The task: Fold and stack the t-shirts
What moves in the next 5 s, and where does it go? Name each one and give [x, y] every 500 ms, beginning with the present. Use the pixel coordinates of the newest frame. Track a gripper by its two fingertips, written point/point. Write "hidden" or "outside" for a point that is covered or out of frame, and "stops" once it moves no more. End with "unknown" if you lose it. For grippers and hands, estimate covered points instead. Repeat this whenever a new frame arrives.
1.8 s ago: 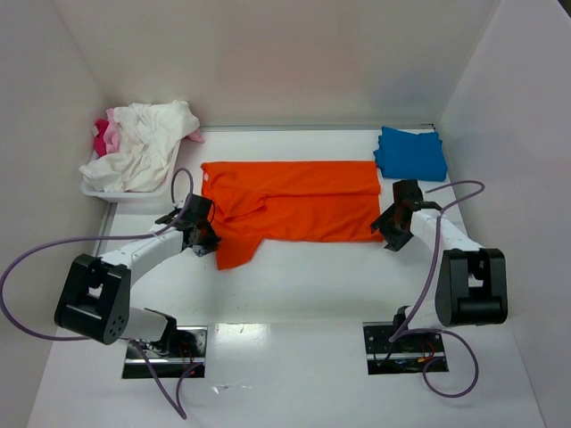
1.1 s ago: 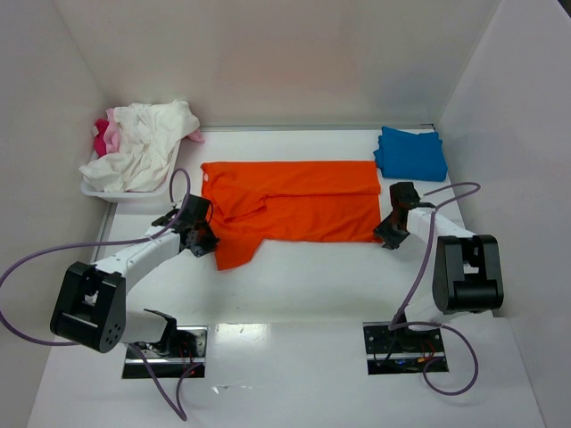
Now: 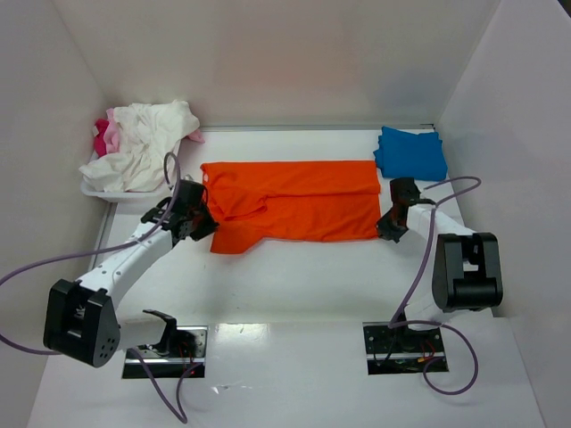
orange t-shirt: [285, 202] [287, 195] [288, 190] [289, 188] [289, 184] stops
robot's left gripper: [216, 228]/[216, 228] [215, 207]/[215, 207] [211, 201]/[211, 201] [216, 184]/[216, 184] [209, 175]/[209, 175] [214, 175]/[214, 175] [214, 171]/[216, 170] [206, 158]/[229, 145] [241, 183]/[256, 160] [246, 180]/[254, 154] [238, 173]/[244, 147]
robot's right gripper: [381, 236]/[381, 236] [381, 199]/[381, 199] [374, 187]/[374, 187] [373, 178]/[373, 178] [374, 175]/[374, 175] [374, 176]/[374, 176] [373, 175]/[373, 175] [359, 159]/[377, 172] [354, 142]/[380, 140] [343, 167]/[365, 154] [341, 188]/[360, 172]

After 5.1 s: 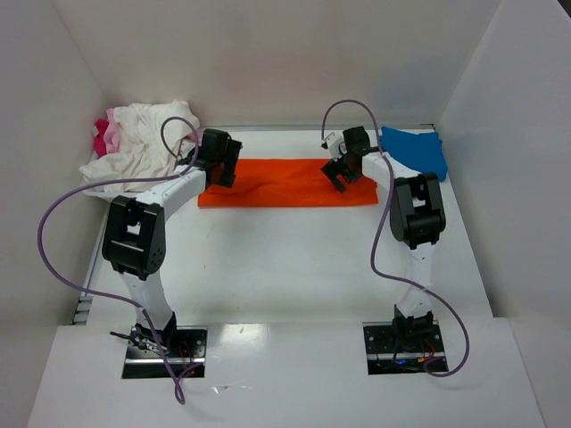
orange t-shirt: [288, 183] [278, 190] [274, 207] [274, 216] [273, 217] [272, 216] [273, 211] [278, 204] [279, 206] [266, 205] [255, 210]
robot's left gripper: [234, 174]/[240, 148] [224, 188]/[233, 163] [214, 194]/[224, 169] [204, 198]/[218, 175] [207, 203]/[221, 182] [213, 192]/[229, 173] [217, 186]/[234, 168] [228, 171]/[249, 159] [241, 172]/[265, 167] [225, 146]/[251, 139] [204, 164]/[229, 155]
robot's right gripper: [339, 188]/[357, 171] [319, 200]/[335, 181] [301, 227]/[318, 208] [297, 252]/[316, 236] [287, 266]/[304, 249] [299, 247]/[320, 231] [301, 236]/[323, 221] [302, 240]/[324, 225] [301, 249]/[322, 235] [288, 254]/[309, 238] [259, 277]/[278, 261]

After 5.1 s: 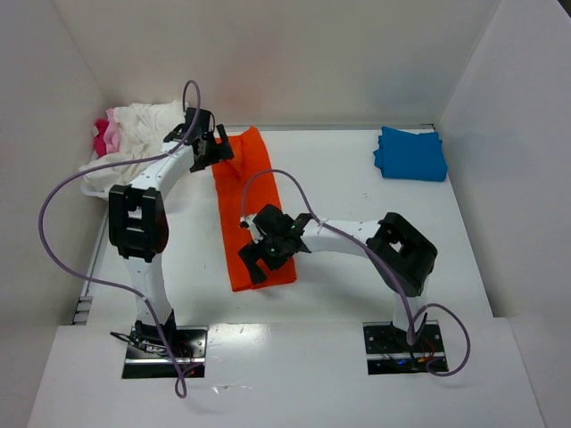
orange t-shirt: [252, 212] [252, 212] [255, 213] [261, 215] [267, 218] [267, 218] [267, 218] [267, 218] [268, 217] [270, 217] [277, 216]
robot's left gripper: [206, 167]/[230, 158] [220, 172]/[242, 164] [233, 166]/[255, 159] [257, 169]/[280, 166] [227, 162]/[251, 154] [214, 219]/[238, 210] [212, 215]/[237, 205] [209, 213]/[234, 203] [209, 214]/[234, 204] [209, 215]/[234, 205] [215, 204]/[239, 195]
robot's right gripper: [253, 283]/[272, 266] [264, 229]/[288, 216] [287, 207]/[314, 197] [305, 203]/[334, 195] [298, 207]/[325, 201] [295, 222]/[296, 222] [281, 256]/[281, 256] [287, 256]/[287, 256] [290, 255]/[290, 255] [294, 253]/[294, 253] [271, 182]/[298, 180]

